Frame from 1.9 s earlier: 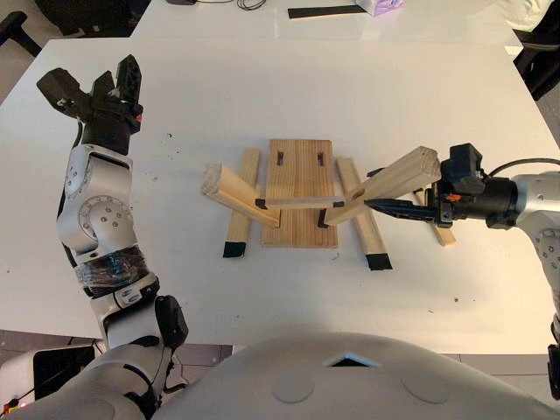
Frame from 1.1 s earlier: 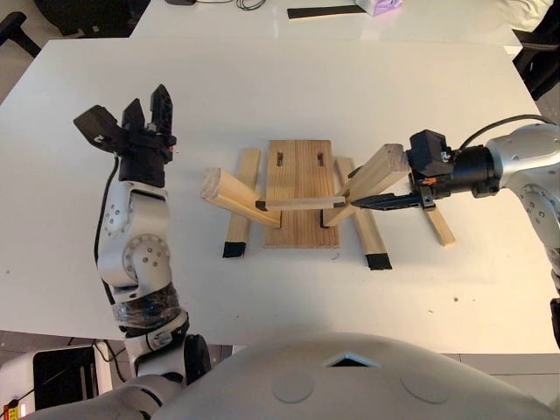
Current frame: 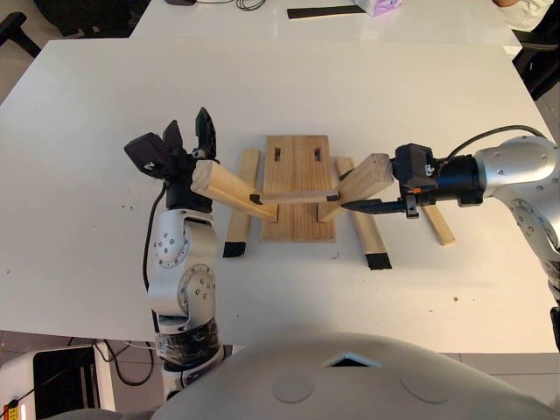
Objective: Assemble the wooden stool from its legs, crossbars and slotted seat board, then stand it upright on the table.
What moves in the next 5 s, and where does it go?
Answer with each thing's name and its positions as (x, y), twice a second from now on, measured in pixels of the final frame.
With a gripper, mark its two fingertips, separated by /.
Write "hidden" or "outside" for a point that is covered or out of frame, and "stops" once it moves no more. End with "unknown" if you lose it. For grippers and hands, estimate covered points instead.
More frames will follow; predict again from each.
slotted wooden seat board: (297, 188) (298, 176) (304, 179) (306, 179) (306, 179) (305, 179) (303, 177) (312, 178) (306, 182) (299, 194) (298, 195)
wooden stool leg: (232, 191) (229, 173) (237, 169) (240, 168) (242, 167) (242, 165) (238, 163) (250, 165) (255, 171) (260, 198) (256, 199)
wooden stool leg: (357, 186) (349, 177) (356, 174) (357, 175) (356, 175) (354, 173) (351, 171) (362, 171) (368, 178) stops
short wooden crossbar: (294, 198) (290, 184) (297, 181) (298, 181) (299, 181) (297, 181) (294, 179) (306, 179) (310, 186) (314, 197) (311, 198)
left gripper: (175, 120)/(203, 107) (185, 108)/(216, 98) (37, 37)/(74, 7) (202, 112)/(221, 101) (295, 147)/(302, 145) (278, 121)/(285, 117) outside (224, 114)/(231, 111) (234, 120)/(241, 116) (216, 124)/(229, 127) (216, 146)/(224, 147)
right gripper: (339, 205)/(339, 178) (332, 197)/(334, 169) (339, 192)/(342, 165) (340, 193)/(343, 166) (339, 193)/(342, 166) (337, 192)/(339, 165) (334, 190)/(337, 163) (347, 190)/(348, 163) (356, 202)/(359, 171) (363, 199)/(367, 149) (367, 166)/(375, 137)

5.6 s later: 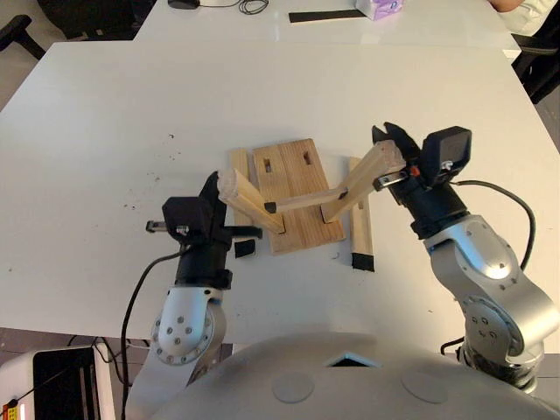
slotted wooden seat board: (296, 195) (297, 185) (297, 183) (300, 181) (300, 180) (300, 180) (300, 180) (301, 180) (301, 180) (301, 187) (303, 200)
wooden stool leg: (250, 200) (251, 182) (251, 179) (250, 174) (250, 173) (250, 173) (250, 173) (251, 174) (247, 173) (231, 163) (227, 144)
wooden stool leg: (365, 179) (363, 169) (362, 168) (361, 168) (361, 168) (361, 168) (361, 169) (362, 170) (359, 174) (334, 192) (271, 217)
short wooden crossbar: (306, 200) (305, 187) (304, 185) (304, 183) (304, 182) (304, 182) (304, 183) (304, 183) (302, 184) (284, 188) (255, 182)
black-tipped wooden leg: (242, 202) (242, 202) (242, 202) (242, 202) (242, 202) (242, 202) (242, 202) (242, 202) (241, 202) (238, 202) (224, 198)
left gripper: (215, 171)/(219, 171) (219, 150)/(222, 149) (227, 168)/(232, 167) (217, 156)/(222, 155) outside outside (281, 87)/(286, 89) (263, 154)/(267, 156) (251, 215)/(254, 218) (270, 192)/(273, 195) (254, 177)/(258, 180)
right gripper: (373, 126)/(386, 123) (371, 126)/(378, 124) (386, 134)/(391, 133) (388, 141)/(393, 140) (401, 29)/(408, 28) outside (330, 90)/(333, 85) (351, 128)/(353, 123) (361, 169)/(363, 165) (313, 187)/(314, 183) (287, 218)/(288, 215)

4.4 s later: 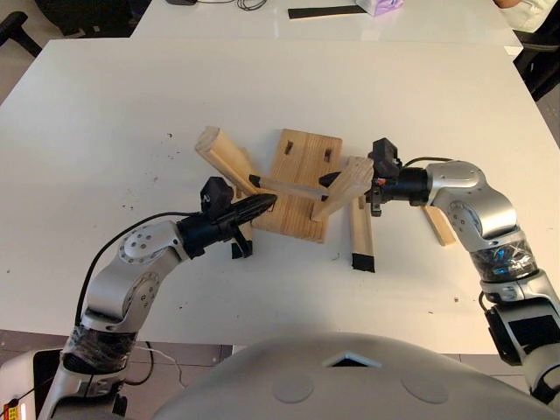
slotted wooden seat board: (300, 185) (303, 198) (302, 200) (302, 199) (300, 197) (298, 194) (297, 193) (291, 190) (297, 193) (304, 201) (302, 207)
wooden stool leg: (233, 166) (224, 150) (229, 131) (229, 126) (230, 123) (231, 118) (232, 115) (243, 103) (288, 94) (337, 104) (351, 115)
wooden stool leg: (345, 186) (291, 216) (242, 208) (237, 202) (234, 198) (229, 192) (225, 188) (212, 168) (221, 134) (249, 114) (260, 113)
short wooden crossbar: (290, 188) (262, 186) (245, 172) (243, 167) (243, 163) (241, 158) (239, 156) (237, 145) (260, 126) (294, 122) (304, 127)
black-tipped wooden leg: (241, 202) (228, 200) (218, 194) (216, 192) stops
black-tipped wooden leg: (361, 213) (355, 210) (365, 225) (365, 224) (366, 224) (366, 224) (366, 225) (367, 228) (369, 233) (372, 246) (372, 251)
left gripper: (274, 194)/(277, 197) (253, 184)/(256, 187) (231, 175)/(234, 178) (242, 218)/(245, 221) (264, 238)/(267, 241) (269, 229)/(272, 232) (273, 227)/(276, 229) (270, 218)/(273, 221) (267, 209)/(270, 212) (265, 203)/(268, 206) (256, 197)/(259, 201)
right gripper: (318, 181)/(319, 178) (293, 210)/(293, 207) (321, 178)/(322, 175) (346, 144)/(348, 141) (339, 150)/(340, 147) (331, 158)/(333, 154) (340, 153)/(342, 150) (341, 163)/(342, 159) (343, 183)/(344, 180) (343, 215)/(344, 212) (352, 208)/(353, 204)

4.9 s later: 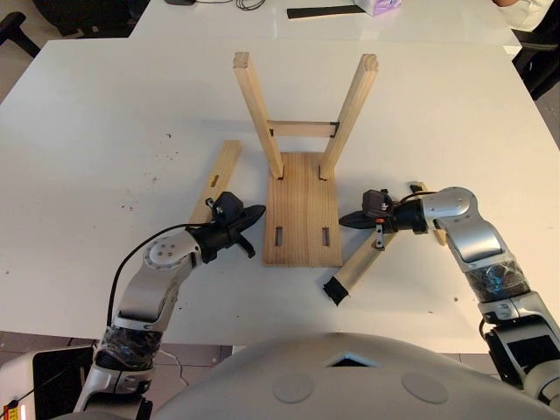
wooden stool leg: (258, 115) (267, 106) stops
short wooden crossbar: (433, 213) (433, 213) (433, 213) (439, 168) (447, 111) (454, 54) hidden hidden (276, 35) (279, 36) (293, 41)
left gripper: (263, 205)/(266, 208) (227, 168)/(232, 170) (176, 145)/(180, 146) (161, 124)/(164, 125) (153, 104)/(157, 104) (146, 84)/(150, 84) outside (254, 0)/(292, 3) (289, 0)/(318, 11) (296, 0)/(319, 20) (273, 0)/(302, 11)
right gripper: (339, 222)/(339, 219) (408, 149)/(409, 145) (417, 200)/(433, 193) (426, 173)/(445, 168) (435, 126)/(454, 124) (444, 80)/(464, 80) outside (342, 21)/(350, 14) (323, 73)/(327, 49) (321, 85)/(324, 58) (333, 86)/(337, 61)

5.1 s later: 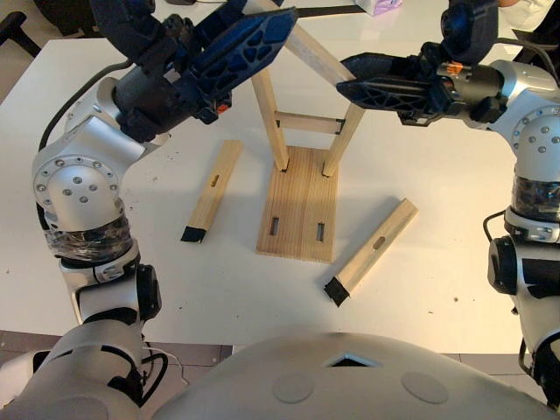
black-tipped wooden leg: (213, 191) (213, 191) (213, 191) (216, 191) (231, 193) (235, 194) (236, 194) (236, 194) (236, 196) (236, 199) (235, 201)
short wooden crossbar: (296, 42) (285, 56) (240, 99) (188, 154) (203, 167) (222, 144) (215, 156) (219, 159) (219, 164) (220, 169) (220, 173)
left gripper: (267, 0)/(297, 9) (270, 12)/(289, 27) (240, 74)/(250, 93) (191, 139)/(199, 151) (208, 152)/(214, 165) (228, 129)/(235, 142) (220, 140)/(225, 154) (223, 144)/(227, 157) (223, 152)/(229, 168) (223, 160)/(231, 178) (215, 154)/(226, 173)
right gripper: (336, 87)/(339, 61) (338, 96)/(341, 70) (354, 87)/(359, 62) (361, 90)/(372, 67) (362, 87)/(373, 66) (355, 88)/(366, 67) (357, 87)/(367, 66) (353, 91)/(363, 69) (352, 91)/(363, 71) (351, 90)/(363, 72) (354, 90)/(367, 74)

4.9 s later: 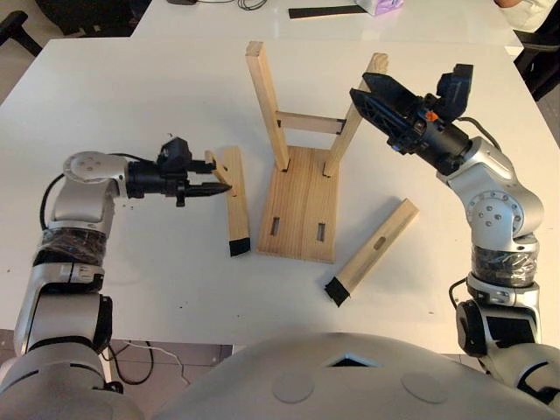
black-tipped wooden leg: (235, 200) (235, 203) (235, 205) (236, 204) (236, 203) (236, 201) (236, 201) (236, 201) (216, 172) (165, 97) hidden
short wooden crossbar: (220, 172) (220, 176) (219, 179) (220, 178) (220, 178) (221, 175) (220, 175) (220, 175) (196, 147) (135, 75) hidden
left gripper: (222, 166)/(232, 187) (184, 106)/(204, 116) (156, 62)/(184, 62) (171, 84)/(198, 81) (186, 107)/(212, 100) (58, 84)/(86, 68) (222, 212)/(248, 209) (230, 218)/(256, 216) (210, 198)/(235, 196) (160, 136)/(185, 133) outside
right gripper: (350, 90)/(363, 73) (368, 91)/(383, 78) (382, 91)/(397, 81) (375, 91)/(390, 81) (368, 90)/(382, 81) (374, 96)/(388, 87) (381, 107)/(396, 98) (368, 106)/(383, 97) (373, 87)/(388, 79) (392, 33)/(412, 30) outside

